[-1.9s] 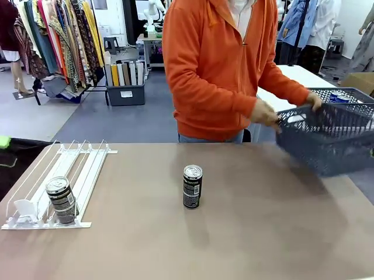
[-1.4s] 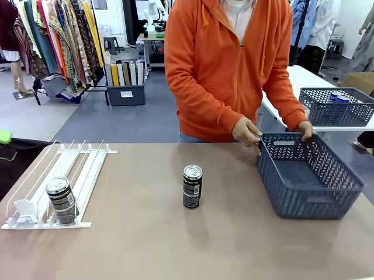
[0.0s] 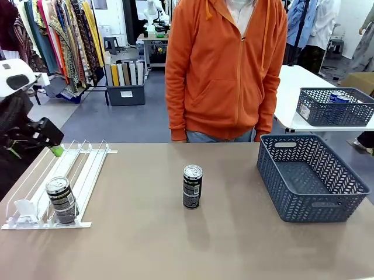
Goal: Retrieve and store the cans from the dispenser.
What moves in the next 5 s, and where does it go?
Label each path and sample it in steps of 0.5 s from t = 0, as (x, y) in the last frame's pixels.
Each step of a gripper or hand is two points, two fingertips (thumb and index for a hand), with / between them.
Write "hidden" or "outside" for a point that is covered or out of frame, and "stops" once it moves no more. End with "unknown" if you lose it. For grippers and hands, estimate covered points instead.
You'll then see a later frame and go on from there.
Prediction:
black soda can: (192, 187) (192, 187) (192, 187) (219, 172) (285, 135) (301, 156) stops
black soda can: (62, 201) (62, 201) (62, 201) (62, 201) (62, 201) (61, 198) (51, 181) (31, 144) (36, 138) (67, 143) (112, 157)
human hand on the left: (185, 145)/(182, 152) (195, 140)/(192, 146) (205, 148)/(202, 153) (225, 158)/(226, 162) (279, 124)/(294, 118) (297, 144)/(311, 144) (263, 117)/(264, 126) (192, 131)/(187, 138) (181, 144)/(178, 151) (182, 147)/(179, 154) outside
human hand on the right: (256, 144)/(258, 150) (256, 144)/(258, 150) (253, 144)/(255, 150) (251, 143)/(253, 150) (249, 143)/(251, 150) (248, 140)/(251, 147) (251, 143)/(254, 150) (249, 145)/(252, 152) (246, 143)/(249, 150) (248, 141)/(250, 148) outside
robot's left gripper: (59, 154)/(25, 153) (66, 163)/(34, 162) (74, 185)/(43, 186) (79, 193)/(48, 194) (77, 196)/(50, 196) (73, 198)/(53, 198) (63, 181)/(41, 180) (36, 129)/(11, 129) (40, 135)/(15, 134) (114, 132)/(93, 127) (193, 168)/(177, 159)

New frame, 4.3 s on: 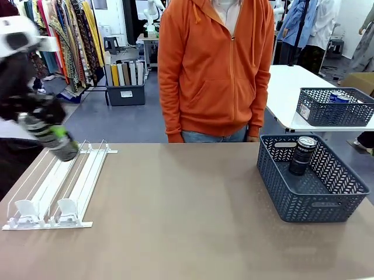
black soda can: (49, 137) (94, 151) (138, 166) (183, 180) (182, 182) (182, 182) (206, 173) (279, 138) (278, 153) (278, 156) (278, 156)
human hand on the left: (182, 147)/(179, 154) outside outside outside outside (186, 127)/(183, 132) (212, 156)/(211, 165) (270, 123)/(280, 120) (247, 124)/(249, 133) (219, 131)/(219, 141) (191, 139)/(188, 148)
human hand on the right: (248, 141)/(250, 148) outside outside outside outside outside outside outside (252, 143)/(255, 150) (246, 144)/(249, 151) (239, 145)/(241, 152)
robot's left gripper: (61, 134)/(38, 131) (183, 152)/(165, 145) (192, 180)/(178, 171) (191, 181)/(177, 174) (196, 162)/(173, 152) (134, 121)/(107, 116) (40, 122)/(33, 140) (25, 133)/(27, 159) stops

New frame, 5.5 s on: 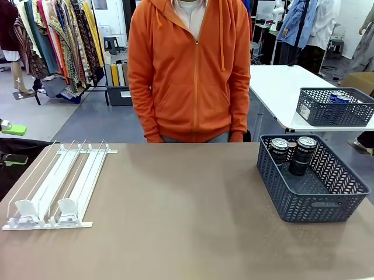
dark gray perforated basket: (311, 178) (311, 178) (311, 178) (311, 173) (295, 125) (304, 69) (299, 83) (310, 91) (314, 91) stops
black soda can: (302, 156) (302, 156) (302, 156) (299, 151) (279, 111) (279, 68) hidden (293, 87) stops
black soda can: (278, 156) (278, 156) (278, 156) (276, 152) (268, 115) (287, 72) hidden (303, 92) stops
human hand on the left: (162, 147)/(158, 155) (172, 143)/(169, 152) (228, 124)/(231, 132) (263, 139)/(264, 161) (259, 105)/(267, 117) (290, 64)/(300, 70) (291, 82)/(297, 86) (275, 108)/(274, 114) (236, 123)/(233, 129) (192, 135)/(189, 142) (148, 146)/(146, 154)
human hand on the right: (231, 146)/(233, 153) (272, 131)/(279, 135) (316, 143)/(328, 144) (310, 134)/(321, 138) (282, 98)/(291, 100) (274, 57)/(279, 55) outside (280, 80)/(286, 72) (266, 99)/(270, 95) (248, 123)/(251, 125) (230, 146)/(232, 154)

